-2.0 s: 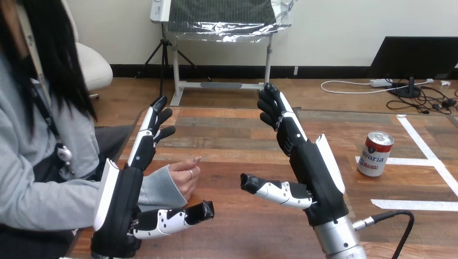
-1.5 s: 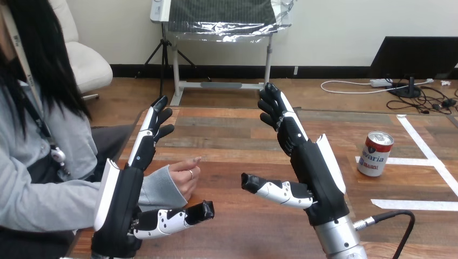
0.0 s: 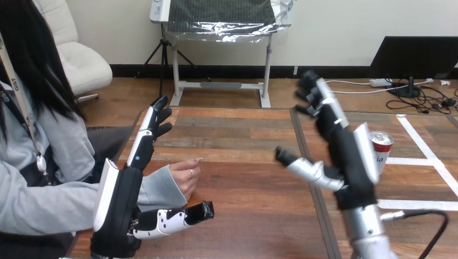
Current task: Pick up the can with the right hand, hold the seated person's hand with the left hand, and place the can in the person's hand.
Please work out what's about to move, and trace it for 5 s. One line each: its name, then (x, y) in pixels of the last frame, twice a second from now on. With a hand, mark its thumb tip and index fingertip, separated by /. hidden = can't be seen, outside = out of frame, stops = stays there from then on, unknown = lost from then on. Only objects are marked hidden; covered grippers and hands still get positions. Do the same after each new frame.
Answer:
left robot hand: (212, 209)/(165, 97) (211, 209)/(164, 97) (211, 209)/(163, 96) (211, 208)/(163, 95) (209, 206)/(161, 95) (206, 204)/(158, 93) (204, 202)/(155, 92) (202, 202)/(153, 91) (201, 202)/(151, 91) stops
right robot hand: (278, 153)/(309, 72) (296, 135)/(332, 56) (314, 116)/(356, 40) (328, 108)/(374, 43) (338, 103)/(389, 45) (343, 101)/(397, 47) (348, 99)/(405, 49) (351, 101)/(408, 55) (352, 107)/(409, 63) (354, 112)/(410, 72) (354, 117)/(413, 79)

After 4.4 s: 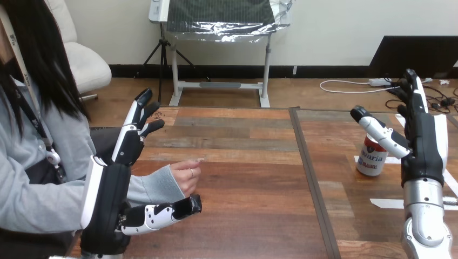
left robot hand: (200, 202)/(150, 90) (198, 203)/(149, 90) (198, 204)/(148, 90) (198, 208)/(151, 93) (199, 212)/(154, 96) (200, 216)/(157, 99) (197, 223)/(156, 104) (195, 226)/(155, 106) stops
right robot hand: (354, 111)/(409, 70) (355, 116)/(412, 78) (354, 121)/(413, 84) (353, 130)/(410, 97) (353, 138)/(407, 109) (352, 147)/(404, 122) (352, 155)/(401, 134) (351, 159)/(400, 138) (351, 159)/(399, 139) (351, 156)/(399, 136) (351, 152)/(399, 134)

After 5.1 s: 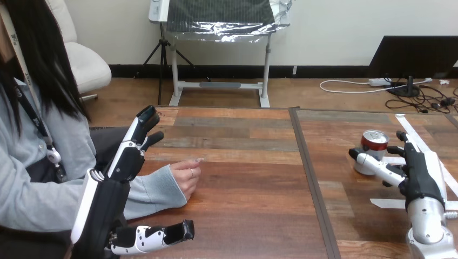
left robot hand: (192, 229)/(152, 107) (191, 231)/(152, 108) (190, 233)/(151, 110) (190, 235)/(151, 110) (190, 237)/(152, 112) (191, 239)/(152, 114) (191, 239)/(153, 115) (192, 239)/(154, 116) (194, 240)/(155, 116) stops
right robot hand: (351, 152)/(399, 133) (353, 147)/(401, 130) (353, 145)/(402, 128) (353, 145)/(403, 126) (354, 143)/(405, 125) (357, 138)/(412, 117) (360, 126)/(423, 102) (355, 118)/(421, 87) (344, 114)/(402, 73) (333, 110)/(385, 62) (329, 108)/(373, 62)

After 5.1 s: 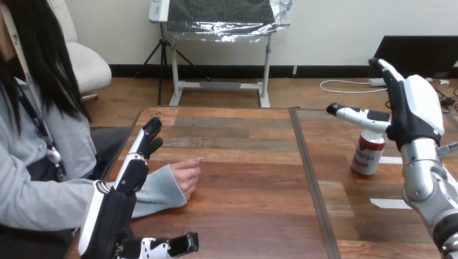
red and white can: (369, 152) (369, 152) (369, 152) (369, 152) (369, 152) (368, 152) (368, 152) (367, 152) (364, 154) (361, 156) (360, 160)
left robot hand: (197, 242)/(157, 119) (197, 243)/(159, 120) (198, 245)/(161, 121) (197, 247)/(159, 120) (197, 250)/(157, 119) (196, 252)/(155, 121) (194, 254)/(153, 123) (192, 255)/(150, 126) (192, 255)/(151, 126) stops
right robot hand: (328, 108)/(371, 62) (328, 117)/(368, 74) (328, 126)/(366, 85) (331, 138)/(366, 99) (333, 147)/(368, 110) (335, 151)/(368, 116) (336, 154)/(368, 119) (336, 157)/(367, 123) (336, 155)/(365, 123) (336, 153)/(363, 124) (336, 151)/(362, 123)

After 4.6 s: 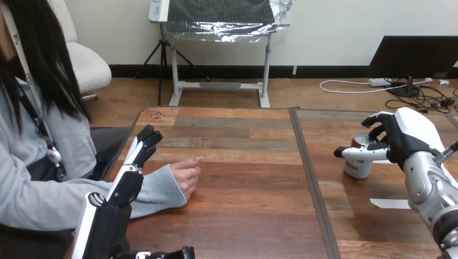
red and white can: (361, 156) (360, 161) (360, 167) (357, 164) (355, 165) (353, 164) (349, 163) (345, 162) stops
left robot hand: (192, 255)/(151, 126) (195, 256)/(155, 127) (197, 256)/(156, 127) (196, 256)/(155, 125) (196, 255)/(155, 125) (197, 254)/(155, 124) (197, 251)/(155, 122) (198, 248)/(156, 119) (199, 245)/(159, 119) (198, 242)/(160, 119) (197, 240)/(160, 119)
right robot hand: (336, 152)/(363, 124) (336, 150)/(362, 122) (334, 149)/(360, 122) (334, 151)/(359, 123) (332, 150)/(356, 122) (328, 149)/(354, 120) (326, 147)/(352, 119) (323, 145)/(350, 118) (323, 141)/(349, 112) (319, 133)/(346, 100) (322, 126)/(351, 92)

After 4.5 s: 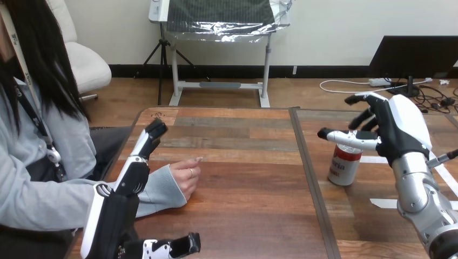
left robot hand: (198, 242)/(160, 119) (197, 240)/(160, 119) (197, 238)/(160, 118) (195, 237)/(159, 117) (193, 238)/(157, 117) (191, 239)/(156, 117) (190, 240)/(154, 117) (189, 242)/(151, 117) (189, 244)/(149, 118) (188, 246)/(148, 120) (186, 250)/(147, 123)
right robot hand: (319, 133)/(346, 100) (322, 126)/(351, 92) (325, 119)/(356, 83) (331, 118)/(364, 83) (342, 126)/(379, 96) (347, 133)/(388, 107) (343, 138)/(383, 116) (336, 142)/(375, 121) (333, 146)/(371, 125) (331, 151)/(370, 130) (331, 152)/(369, 132)

